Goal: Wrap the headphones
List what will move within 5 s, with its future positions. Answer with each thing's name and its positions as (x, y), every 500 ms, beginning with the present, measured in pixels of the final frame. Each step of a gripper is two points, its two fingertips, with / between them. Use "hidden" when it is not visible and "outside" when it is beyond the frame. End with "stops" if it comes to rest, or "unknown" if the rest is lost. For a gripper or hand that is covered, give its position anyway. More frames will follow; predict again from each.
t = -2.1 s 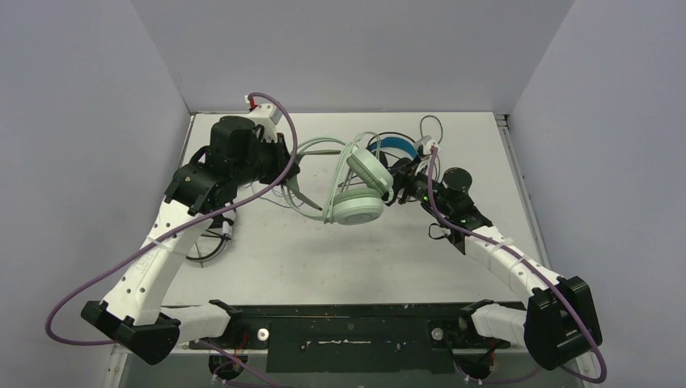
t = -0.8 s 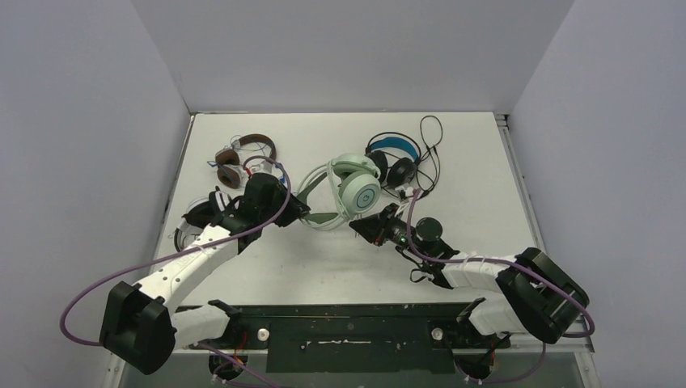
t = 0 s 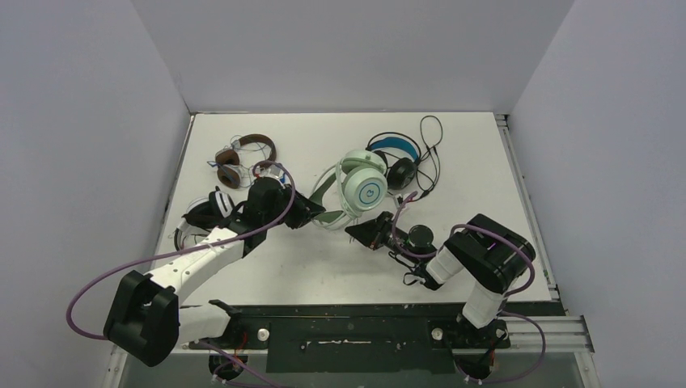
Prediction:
mint green headphones: (350, 190) (339, 196) (335, 213) (347, 222) (348, 221) (346, 221) (345, 221) (345, 221) (345, 221) (342, 221) (328, 220)
brown and silver headphones: (245, 160) (245, 160) (245, 160) (245, 160) (245, 160) (245, 160) (245, 160) (245, 160) (245, 160) (245, 155) (243, 133)
thin blue cable with earbuds: (274, 187) (274, 187) (274, 187) (274, 187) (274, 187) (274, 187) (274, 187) (274, 187) (274, 187) (273, 184) (268, 171)
robot's left gripper: (322, 210)/(324, 208) (304, 212)/(306, 211) (292, 228)/(294, 226) (304, 232)/(307, 231) (307, 229)/(310, 229) (302, 227)/(318, 222) (290, 209)/(322, 202) (279, 209)/(309, 203) (240, 177)/(271, 167) (208, 172)/(237, 160) (214, 179)/(241, 167)
robot's right gripper: (345, 228)/(347, 228) (336, 232)/(337, 232) (333, 242)/(335, 243) (345, 253)/(347, 254) (346, 250)/(351, 252) (349, 241)/(361, 242) (364, 189)/(396, 188) (377, 195)/(406, 195) (374, 209)/(401, 211) (373, 216)/(398, 218) (371, 217)/(395, 219)

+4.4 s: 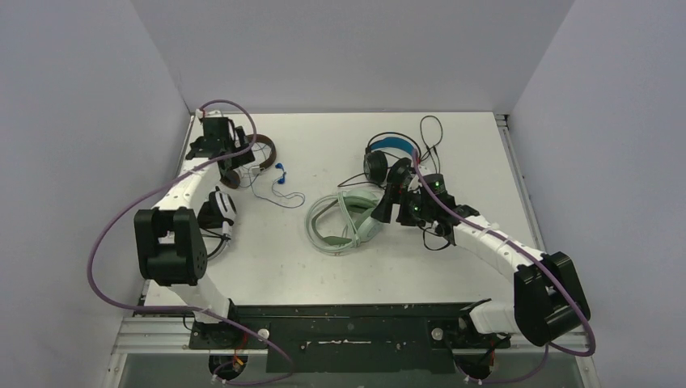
mint green headphones: (345, 221) (331, 220) (317, 219) (302, 219) (288, 218) (280, 218) (275, 219) stops
brown and silver headphones: (245, 160) (244, 137) (242, 115) (240, 92) (239, 69) (263, 54) (301, 43) (326, 43) (346, 46) (359, 69) (367, 104)
thin blue cable with earbuds: (274, 187) (269, 174) (265, 161) (260, 148) (255, 135) (264, 126) (282, 120) (299, 119) (315, 120) (329, 138) (342, 168)
robot's left gripper: (216, 169)/(246, 158) (213, 178)/(240, 167) (224, 177)/(239, 169) (227, 163)/(238, 157) (207, 102)/(219, 94) (221, 61)/(233, 53) (265, 49)/(278, 42) (306, 53)/(317, 46) (318, 54)/(329, 47) (321, 62)/(332, 56) (327, 109)/(341, 106)
robot's right gripper: (372, 214)/(398, 217) (371, 218)/(395, 220) (369, 218)/(392, 219) (355, 221)/(377, 223) (319, 218)/(340, 221) (293, 216)/(315, 216) (317, 191)/(339, 179) (298, 160)/(319, 144) (307, 140)/(308, 139) (348, 138)/(350, 137) (366, 159)/(367, 158)

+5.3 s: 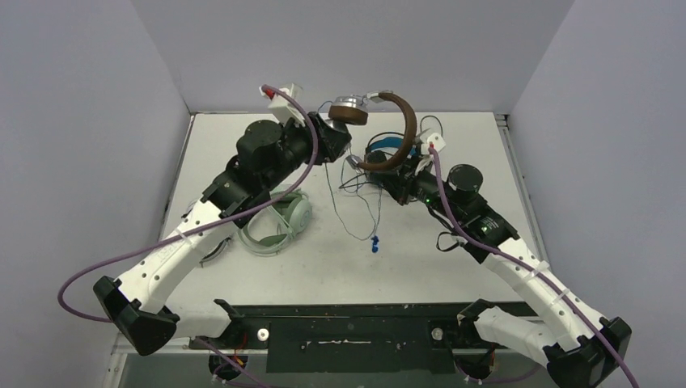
mint green headphones: (273, 220) (273, 220) (273, 219) (272, 217) (270, 215) (251, 189) (235, 172) stops
brown and silver headphones: (371, 130) (352, 185) (337, 224) (331, 227) (324, 230) (300, 196) (311, 194) (328, 232) (326, 242) stops
black and blue headphones: (392, 162) (392, 162) (395, 159) (403, 152) (412, 144) stops
thin blue cable with earbuds: (354, 198) (356, 232) (356, 256) (355, 257) (353, 258) (347, 243) (347, 240) (356, 257) stops
robot's left gripper: (336, 135)/(350, 135) (341, 218)/(354, 220) (323, 233)/(336, 236) (326, 244)/(338, 249) (314, 240)/(327, 242) (294, 205)/(307, 202) (295, 198)/(308, 195) (322, 240)/(347, 237) (309, 225)/(340, 227) (310, 203)/(333, 222) (328, 196)/(333, 220)
robot's right gripper: (376, 173)/(377, 172) (383, 218)/(393, 216) (371, 185)/(392, 182) (358, 185)/(359, 185) (400, 171)/(401, 171) (403, 161)/(405, 161) (387, 187)/(392, 187) (370, 195)/(393, 192) (369, 207)/(393, 205) (364, 228)/(384, 226) (373, 220)/(395, 219)

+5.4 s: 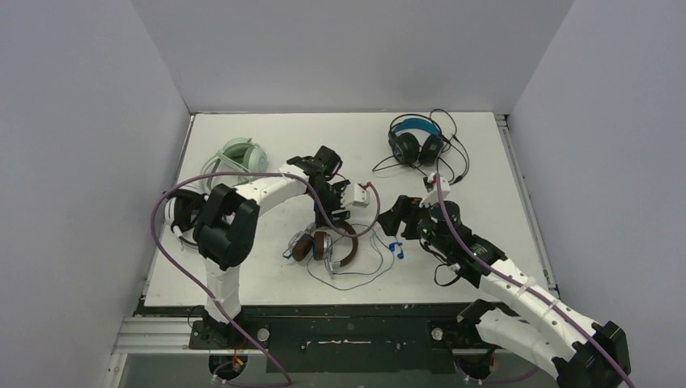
brown and silver headphones: (325, 242) (327, 227) (330, 212) (322, 206) (312, 202) (313, 203) (315, 205) (318, 206) (321, 208) (325, 211) (329, 213)
thin blue cable with earbuds: (350, 257) (357, 253) (363, 249) (367, 244) (370, 239) (368, 241) (365, 243) (359, 248) stops
robot's left gripper: (335, 210)/(334, 227) (341, 223)/(341, 228) (323, 193)/(324, 195) (292, 170)/(295, 171) (280, 195)/(283, 195) (284, 194)/(286, 193) (280, 192)/(282, 192) (281, 192)/(283, 191) (283, 202)/(285, 202) (289, 205)/(292, 204) (292, 206)/(294, 206)
robot's right gripper: (379, 217)/(401, 217) (384, 219)/(408, 219) (389, 213)/(412, 213) (363, 215)/(383, 203) (331, 203)/(356, 194) (303, 190)/(335, 192) (319, 202)/(350, 198) (344, 206)/(376, 196) (350, 223)/(379, 204) (338, 202)/(366, 184) (337, 195)/(346, 190)

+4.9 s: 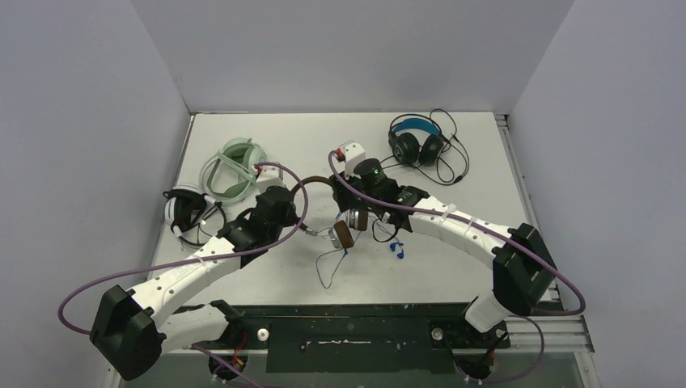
brown and silver headphones: (329, 213) (331, 214) (331, 216) (331, 217) (329, 221) (327, 225) (325, 221) (324, 211) (332, 209) (345, 211) (344, 212)
thin blue cable with earbuds: (356, 252) (356, 252) (358, 252) (359, 252) (360, 253) (361, 254) (362, 251) (364, 247) (363, 256) (360, 271) (361, 264)
robot's left gripper: (291, 206)/(294, 205) (282, 205)/(306, 203) (279, 200)/(312, 207) (287, 197)/(304, 203) (290, 199)/(292, 200) (285, 206)/(288, 207) (285, 209)/(288, 209) (283, 209)/(286, 209) (299, 196)/(302, 196) (321, 190)/(323, 191) (316, 192)/(319, 193)
robot's right gripper: (335, 196)/(349, 188) (340, 196)/(344, 193) (336, 196)/(341, 193) (335, 200)/(339, 196) (327, 203)/(342, 190) (342, 198)/(368, 180) (378, 194)/(406, 185) (389, 203)/(417, 200) (386, 212)/(409, 208) (363, 207)/(376, 188) (358, 183)/(358, 181)

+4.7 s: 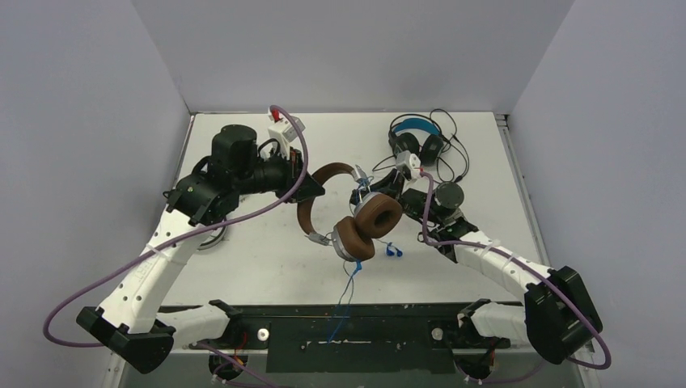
brown and silver headphones: (350, 212) (338, 211) (326, 208) (326, 197) (323, 187) (327, 194) (336, 209) (322, 192) (305, 171) (299, 144) (294, 117)
thin blue cable with earbuds: (359, 275) (362, 253) (366, 232) (365, 249) (363, 264) (360, 255) (356, 248) (363, 241) (372, 233) (372, 222) (372, 211)
robot's left gripper: (323, 189)/(325, 190) (306, 209)/(308, 210) (279, 193)/(282, 193) (282, 186)/(285, 186) (276, 179)/(279, 180) (280, 181)/(283, 181) (298, 196)/(300, 196) (288, 184)/(291, 185) (273, 178)/(276, 177) (249, 162)/(252, 161) (258, 140)/(261, 138)
robot's right gripper: (351, 197)/(352, 193) (369, 161)/(370, 159) (387, 168)/(388, 167) (382, 194)/(383, 193) (341, 256)/(342, 255) (374, 200)/(375, 199) (362, 182)/(363, 181) (416, 184)/(418, 184) (424, 197)/(425, 197) (449, 189)/(478, 203) (382, 206)/(403, 199)

